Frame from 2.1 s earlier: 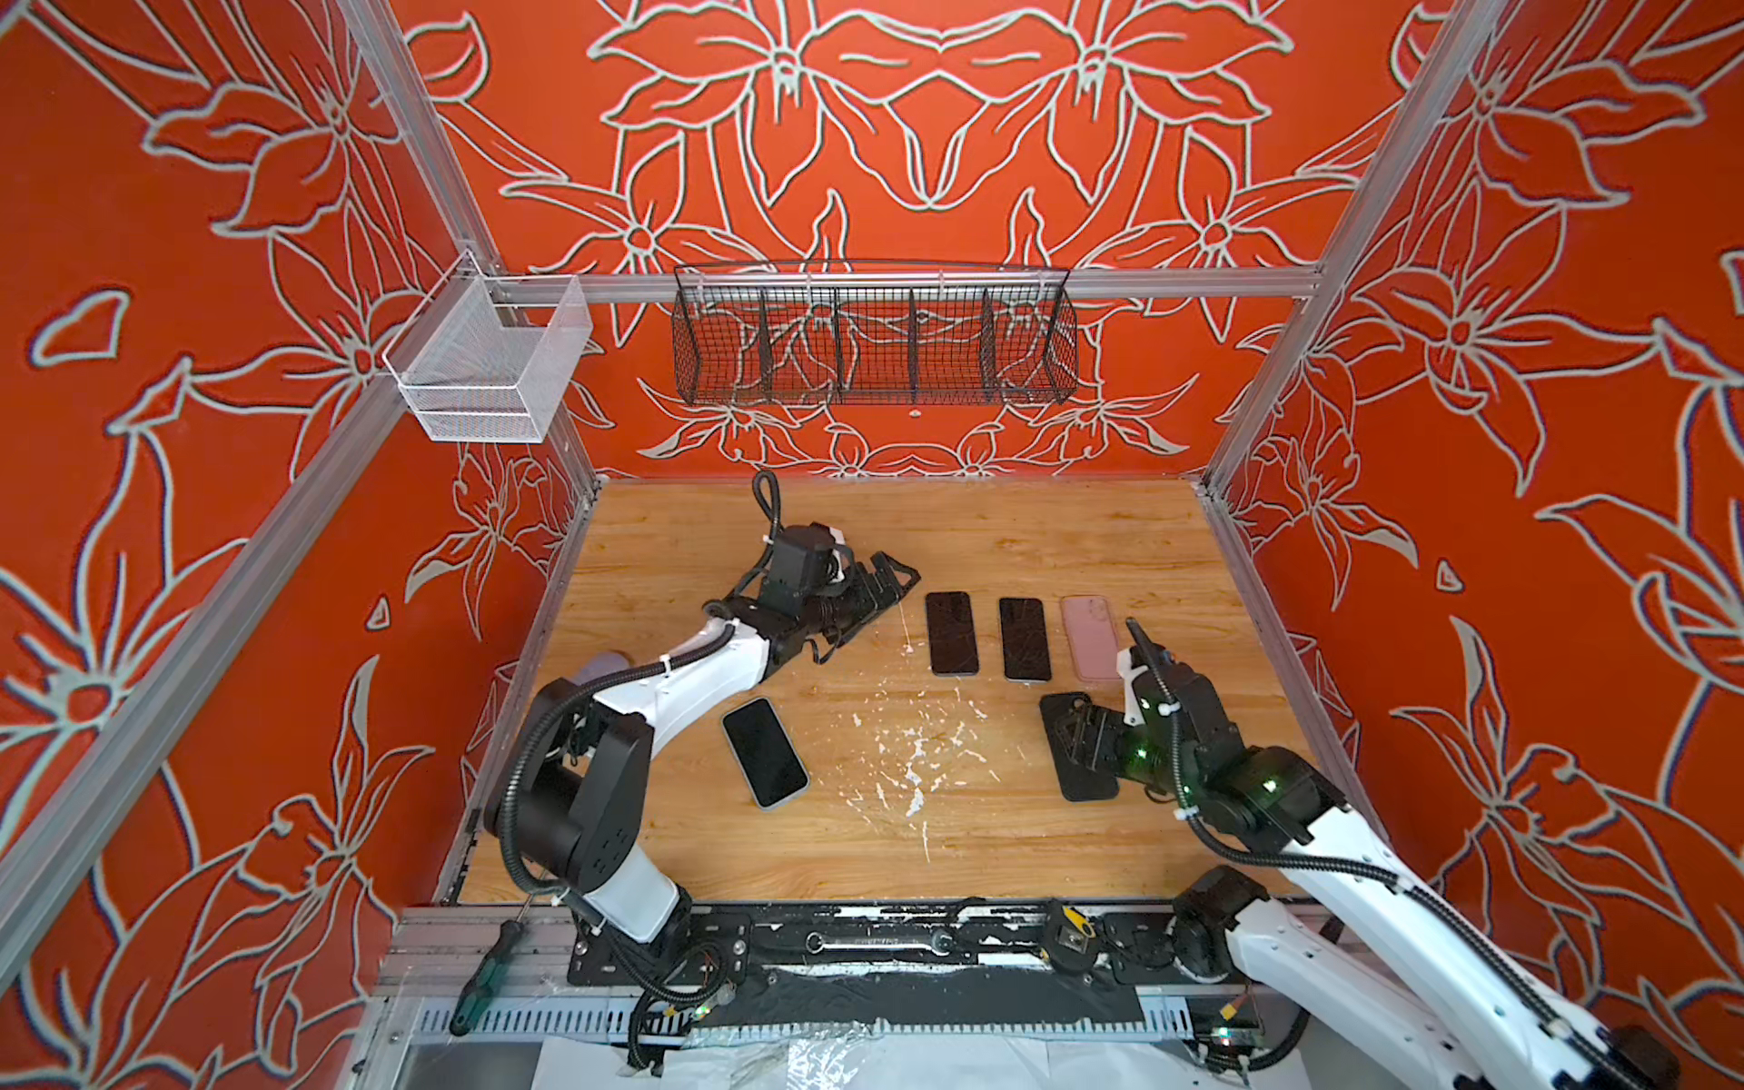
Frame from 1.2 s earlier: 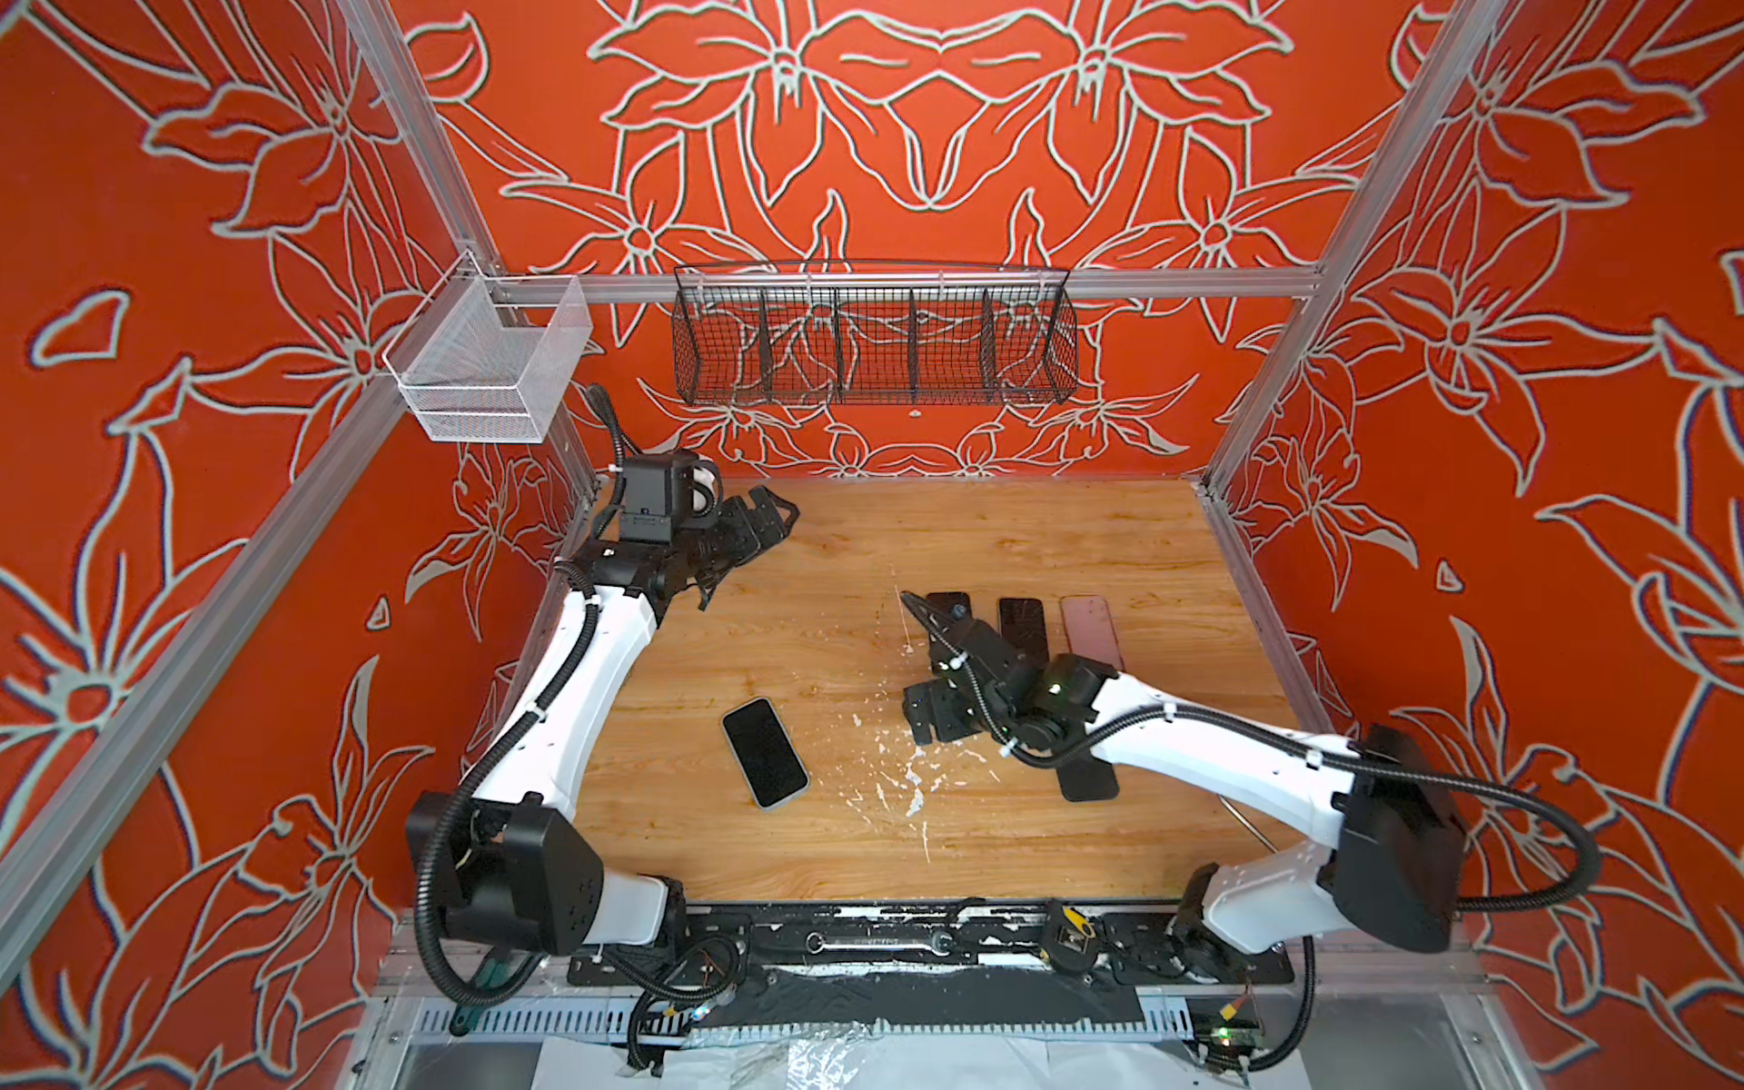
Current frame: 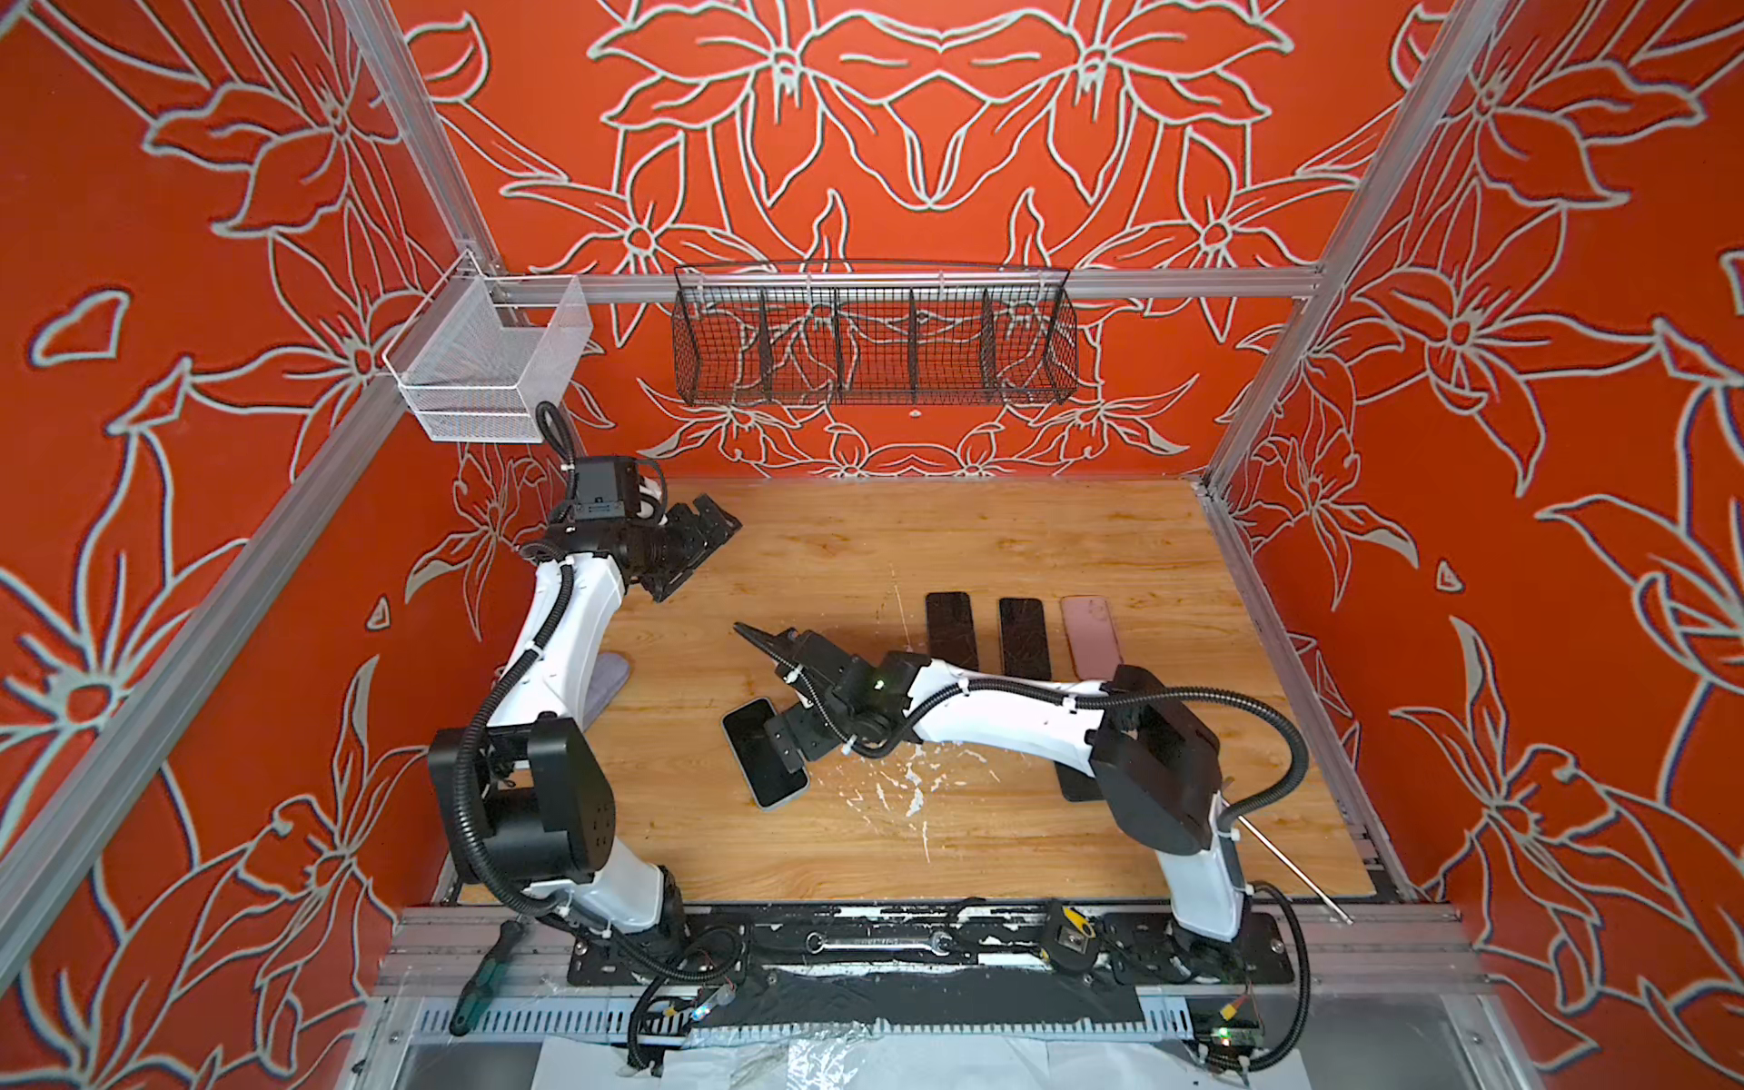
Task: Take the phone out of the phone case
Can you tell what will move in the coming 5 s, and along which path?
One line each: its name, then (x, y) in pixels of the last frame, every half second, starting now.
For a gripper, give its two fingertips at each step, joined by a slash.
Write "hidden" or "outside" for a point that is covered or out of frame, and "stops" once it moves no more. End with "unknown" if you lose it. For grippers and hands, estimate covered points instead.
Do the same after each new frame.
robot's left gripper: (692, 567)/(737, 525) (689, 567)/(733, 524) (690, 565)/(735, 523) (691, 565)/(735, 523) (691, 566)/(735, 523) (692, 567)/(736, 524) (692, 568)/(736, 526) (670, 570)/(713, 525) (651, 572)/(690, 523) stops
robot's right gripper: (774, 743)/(830, 706) (775, 745)/(832, 708) (779, 747)/(835, 711) (781, 746)/(838, 710) (783, 749)/(839, 712) (786, 749)/(842, 712) (788, 753)/(844, 715) (760, 770)/(817, 727) (739, 784)/(797, 743) stops

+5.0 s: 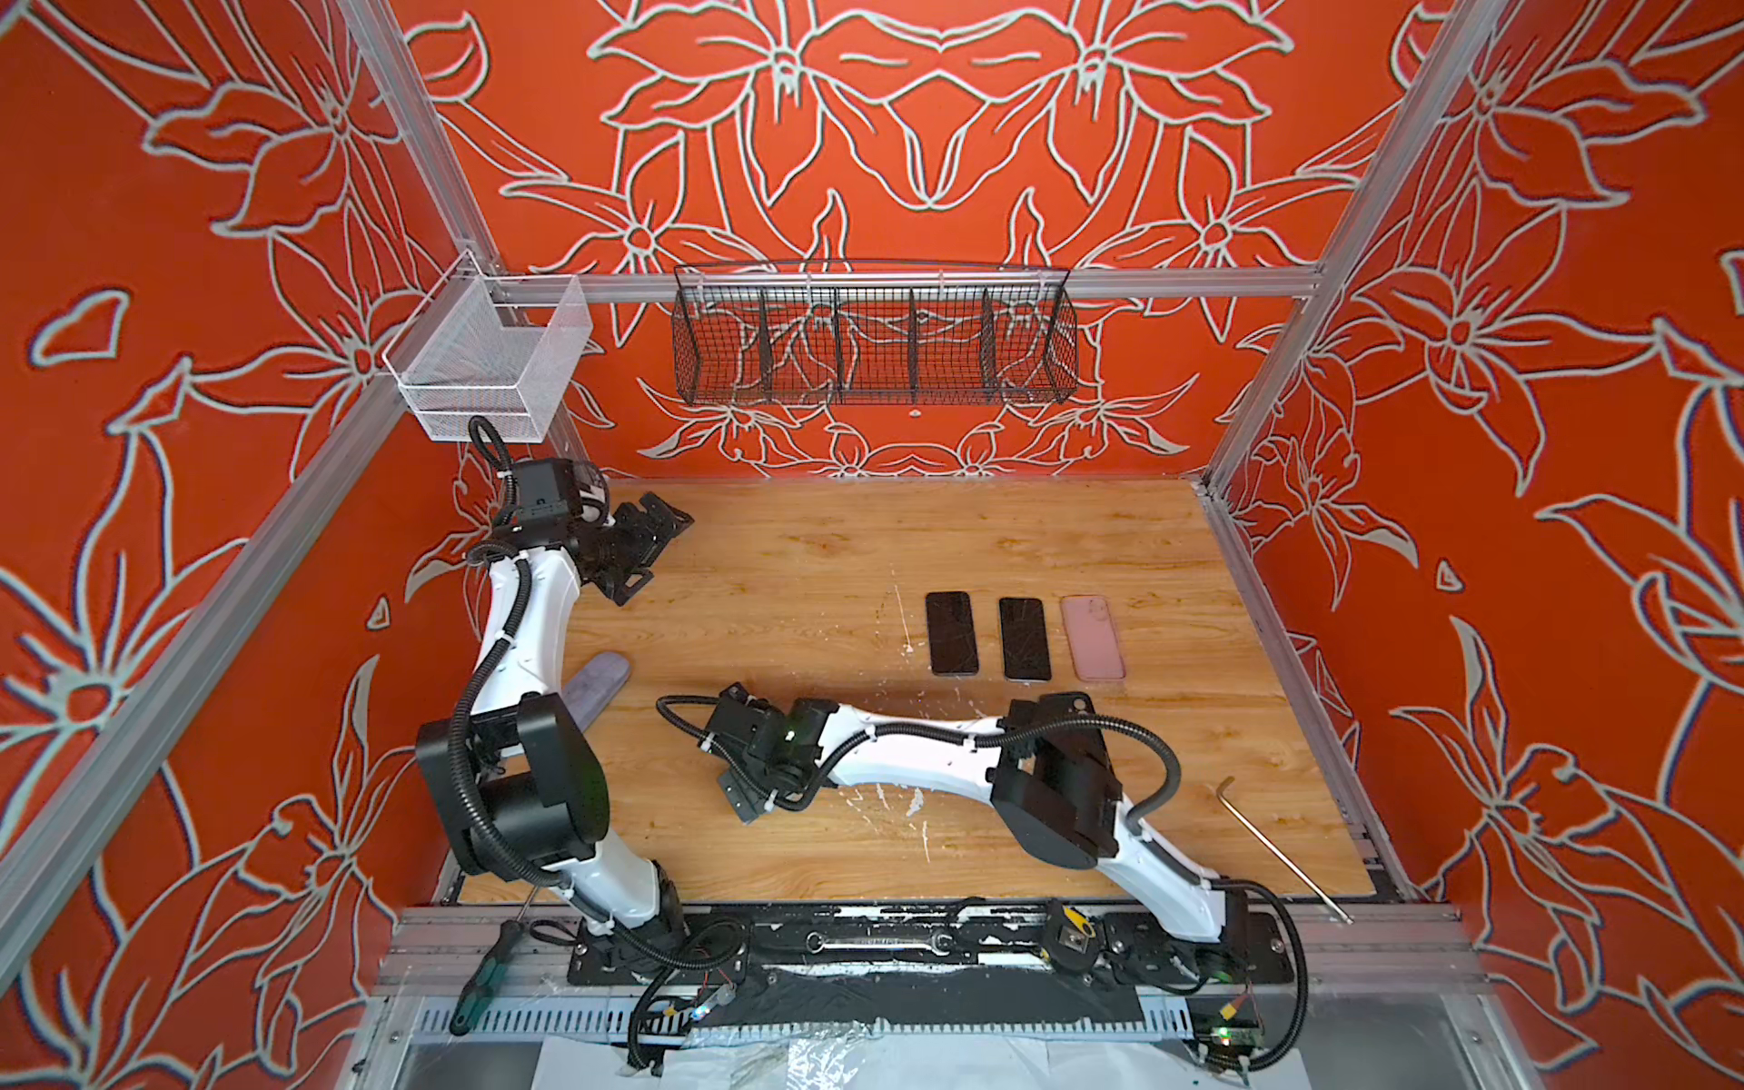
black phone in pale case: (763, 749) (763, 749) (763, 749) (786, 723) (808, 697) (831, 670) (834, 663) (838, 656) (851, 635) (866, 594) (872, 566)
robot's left gripper: (653, 571)/(689, 520) (653, 569)/(689, 519) (653, 571)/(689, 521) (681, 643)/(713, 589) (765, 695)/(799, 645) (793, 678)/(821, 641) (818, 662)/(828, 647) (827, 646)/(829, 643) (834, 622)/(836, 618) (834, 564)/(835, 561) (850, 556)/(851, 552)
robot's right gripper: (741, 793)/(796, 753) (748, 788)/(795, 752) (750, 782)/(792, 748) (797, 750)/(838, 720) (814, 715)/(856, 689) (824, 703)/(868, 682) (821, 691)/(865, 675) (824, 685)/(867, 671) (831, 662)/(890, 641) (902, 645)/(944, 642) (899, 640)/(929, 643)

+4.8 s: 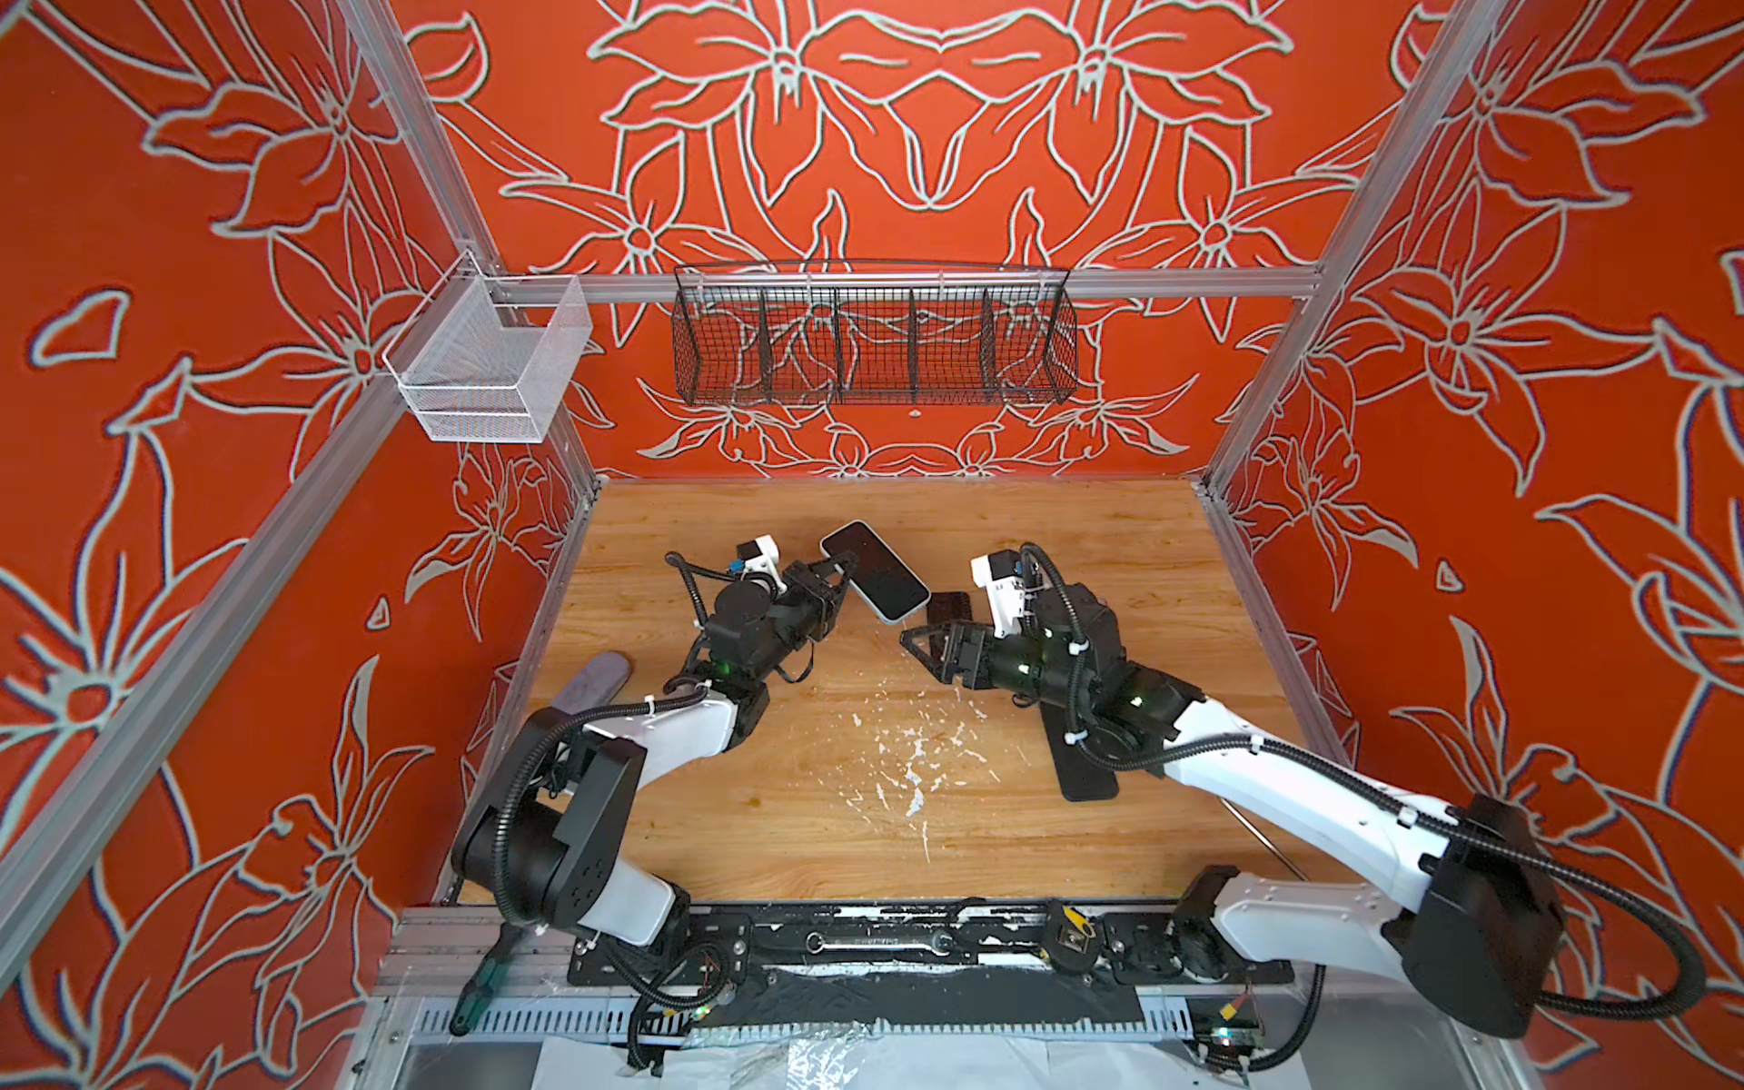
robot's left gripper: (852, 560)/(852, 556) (845, 549)/(846, 546) (855, 553)/(856, 550) (859, 552)/(859, 548) (862, 555)/(862, 552) (863, 553)/(863, 549) (860, 552)/(859, 549) (859, 550)/(858, 547) (869, 551)/(868, 547) (882, 562)/(882, 558) (899, 553)/(899, 550)
robot's right gripper: (903, 637)/(936, 638) (891, 636)/(915, 641) (888, 634)/(909, 639) (882, 624)/(901, 631) (878, 614)/(890, 619) (882, 609)/(889, 613) (881, 607)/(885, 609) (883, 605)/(887, 605) (891, 609)/(897, 607) (905, 623)/(910, 621) (930, 632)/(941, 625)

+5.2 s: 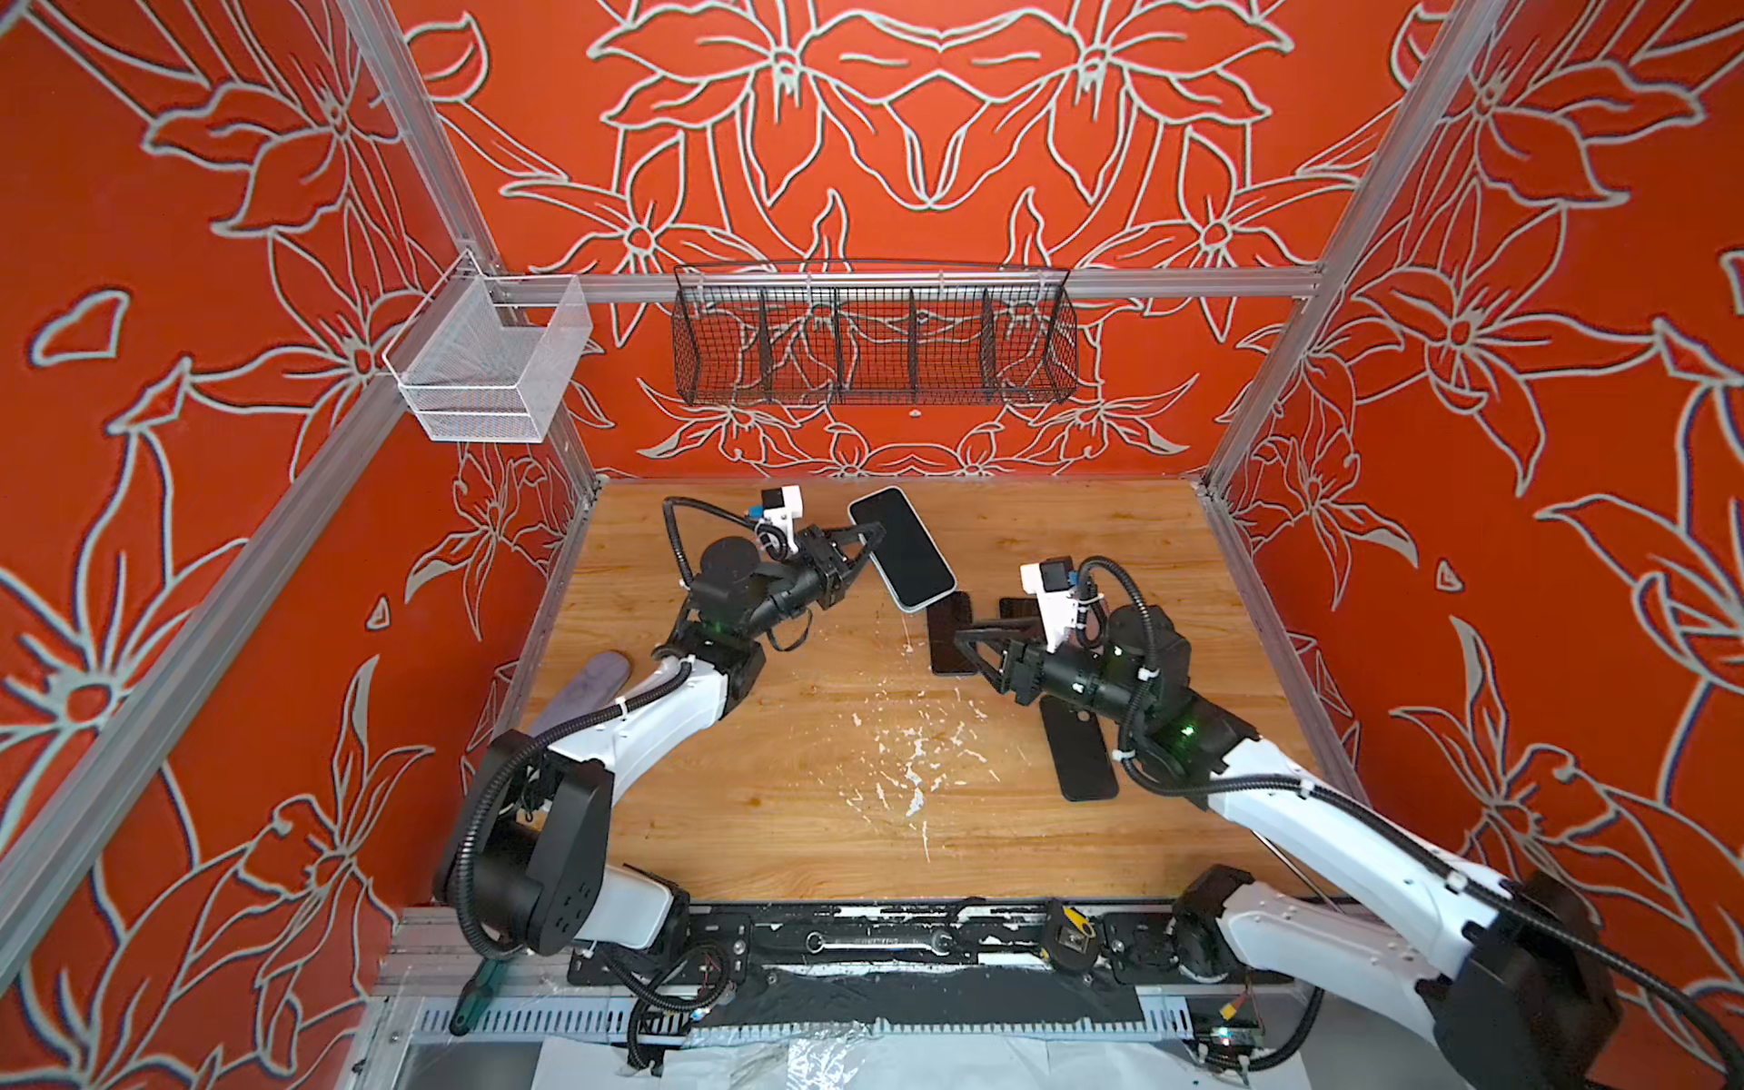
black phone in pale case: (902, 548) (899, 542) (904, 563) (909, 583) (914, 599) (921, 599) (928, 597) (935, 594) (937, 586) (946, 577) (948, 570)
robot's left gripper: (882, 534)/(883, 531) (886, 522)/(888, 521) (889, 545)/(890, 545) (891, 558)/(893, 558) (912, 573)/(914, 573) (921, 573)/(923, 573) (931, 563)/(932, 562) (936, 564)/(937, 564) (940, 558)/(941, 557) (948, 552)/(949, 550) (948, 545)/(948, 543)
robot's right gripper: (954, 639)/(971, 628) (955, 645)/(986, 612) (947, 661)/(967, 629) (941, 671)/(953, 646) (928, 674)/(936, 652) (929, 673)/(935, 656) (926, 675)/(931, 658) (933, 680)/(934, 674) (930, 674)/(932, 669) (917, 675)/(917, 673) (958, 654)/(965, 633)

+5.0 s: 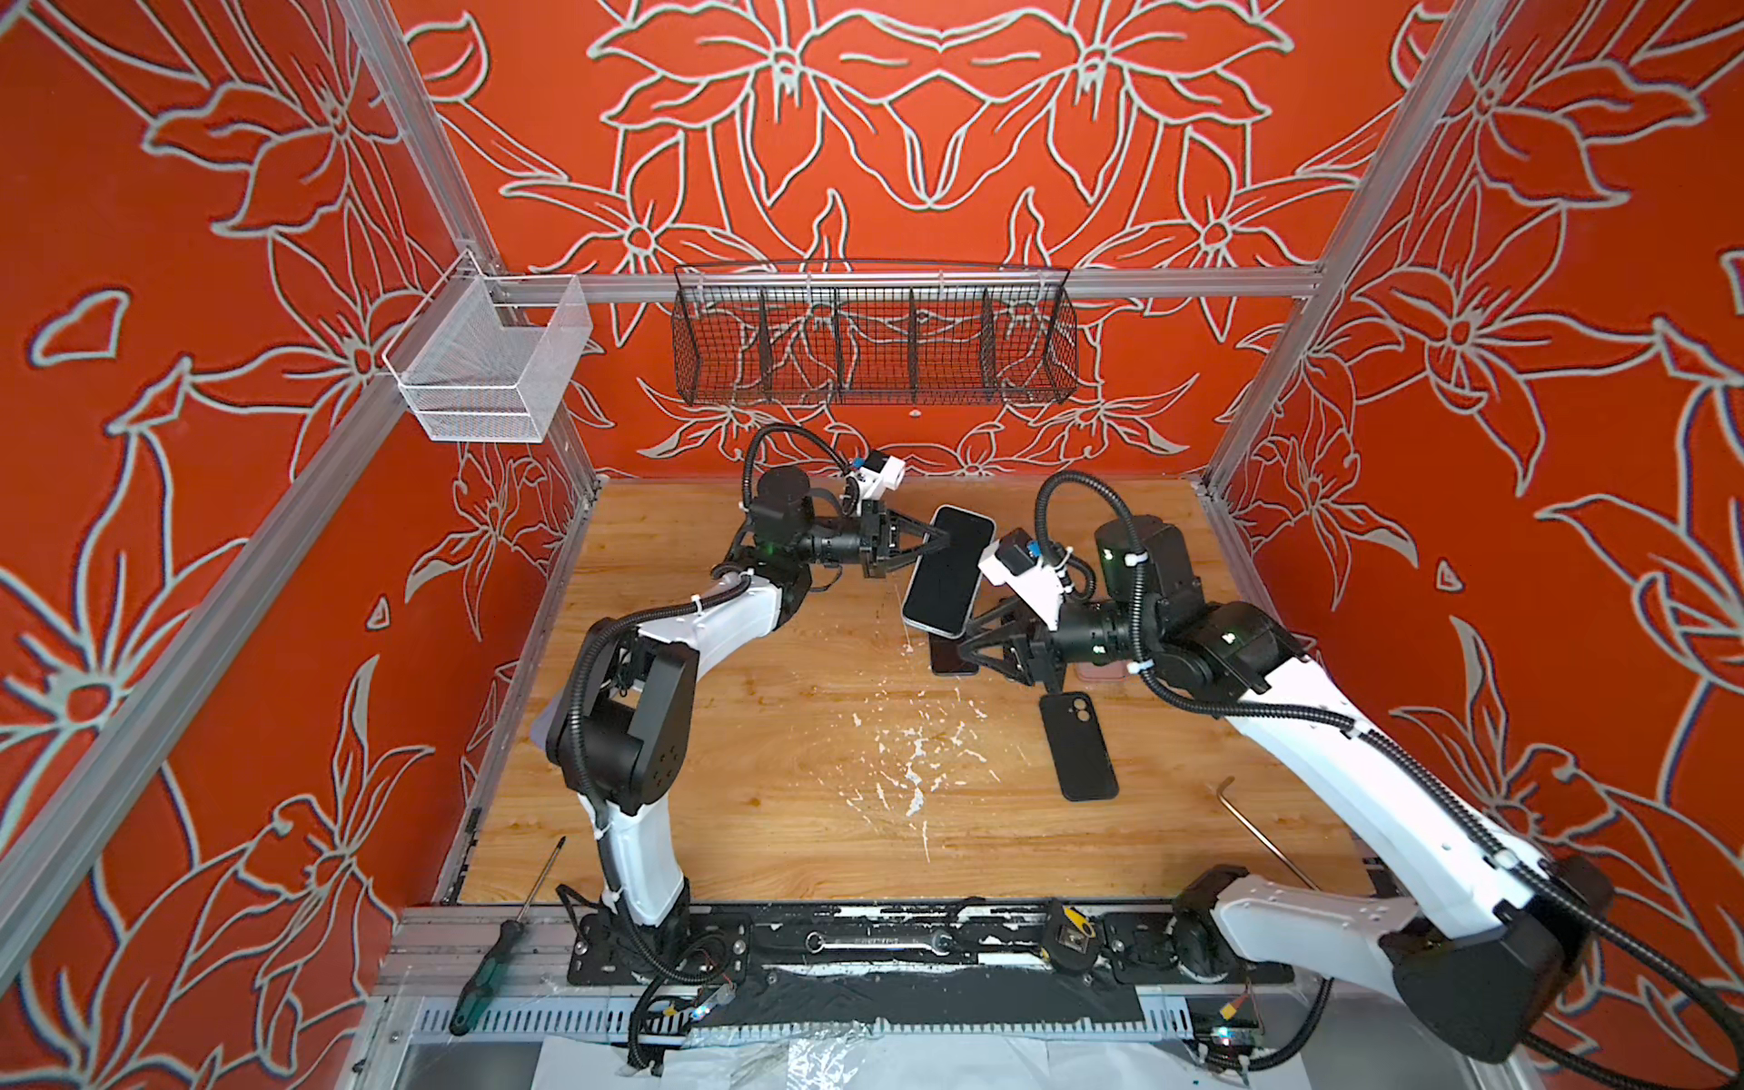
black phone in pale case: (948, 570) (943, 567) (943, 567) (943, 567) (929, 560) stops
robot's left gripper: (948, 545)/(948, 543) (942, 539)/(943, 538) (945, 547)/(946, 546) (942, 540)/(943, 538) (930, 529)/(932, 527) (894, 546)/(896, 543) stops
robot's right gripper: (958, 654)/(965, 633) (947, 673)/(955, 646) (939, 660)/(943, 646) (943, 657)/(944, 653) (951, 665)/(958, 646) (955, 646)/(976, 635) (943, 633)/(965, 638) (935, 628)/(957, 635) stops

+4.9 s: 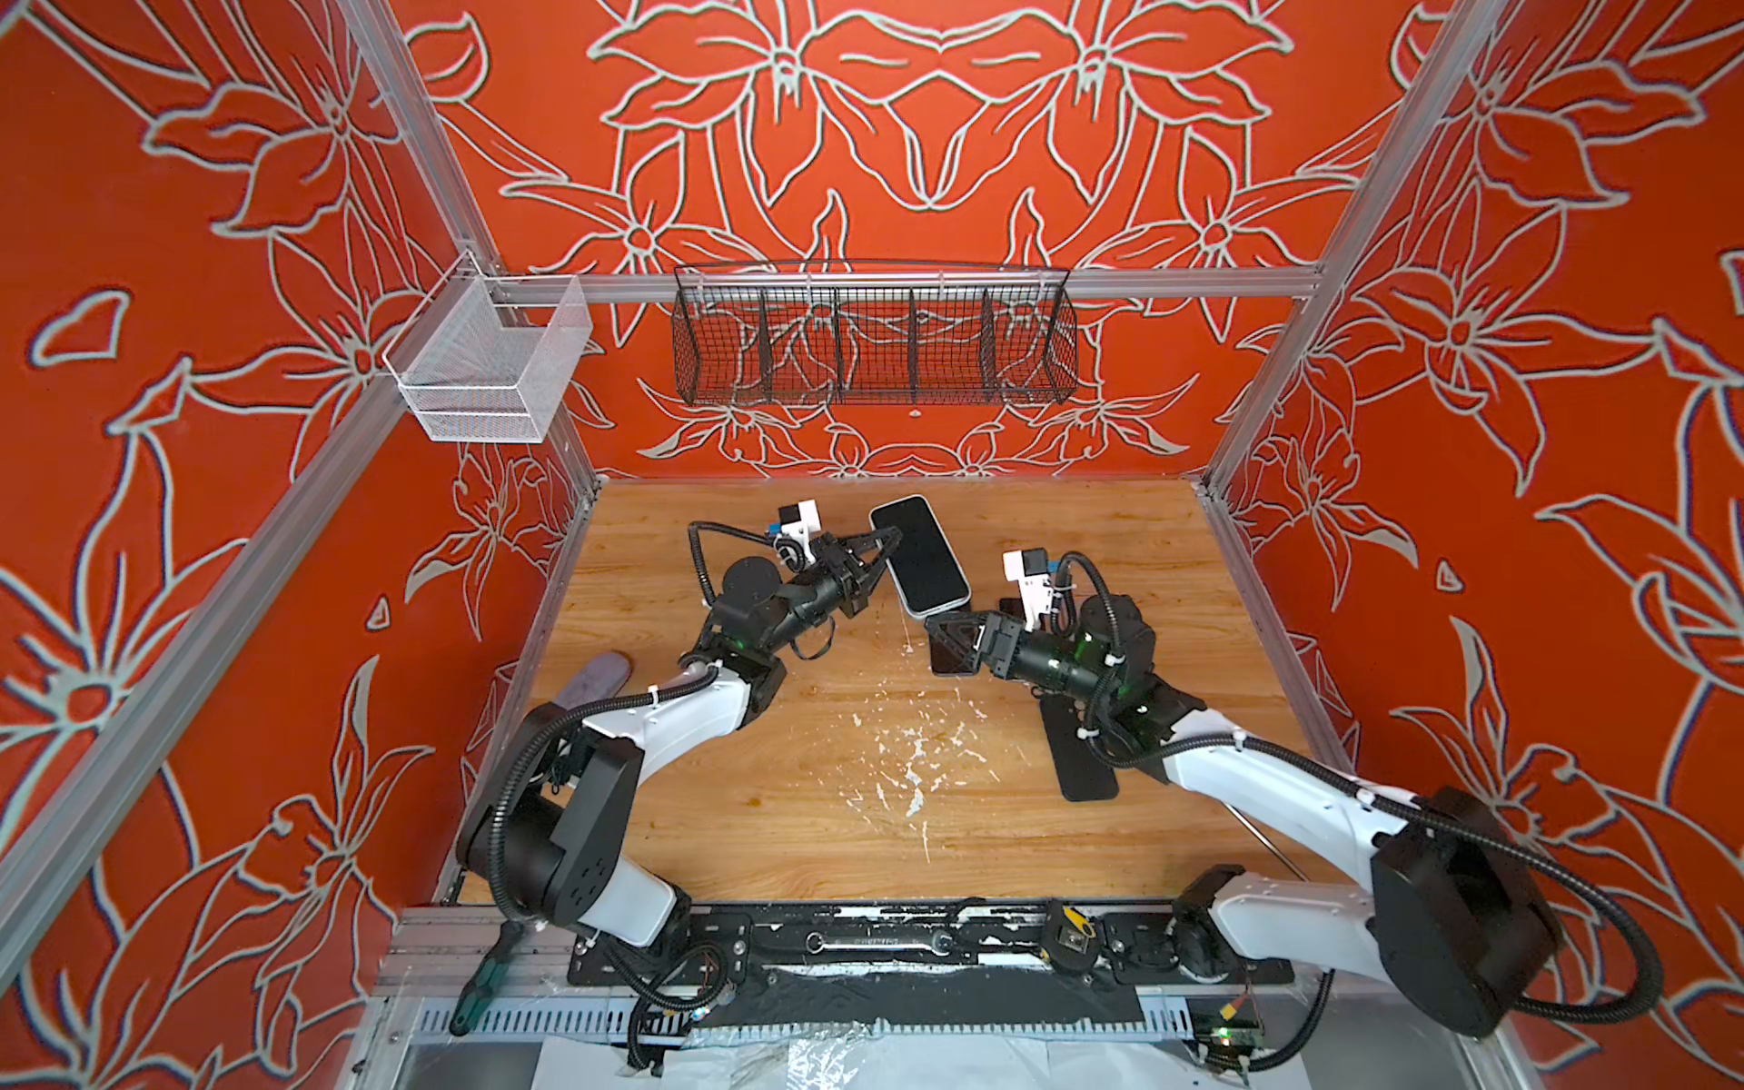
black phone in pale case: (921, 556) (924, 559) (926, 553) (928, 549) (929, 548) (943, 545) (952, 545) stops
robot's left gripper: (900, 539)/(900, 536) (904, 541)/(903, 538) (905, 538)/(905, 534) (909, 532)/(909, 529) (911, 534)/(911, 530) (923, 527)/(922, 523) (935, 526)/(935, 522) (936, 525)/(935, 522) (937, 531)/(937, 528) stops
robot's right gripper: (928, 620)/(949, 625) (930, 617)/(950, 621) (936, 612)/(958, 615) (940, 607)/(964, 608) (944, 607)/(967, 607) (951, 610)/(978, 610) (955, 614)/(984, 616) (962, 607)/(978, 610) (969, 591)/(977, 594) stops

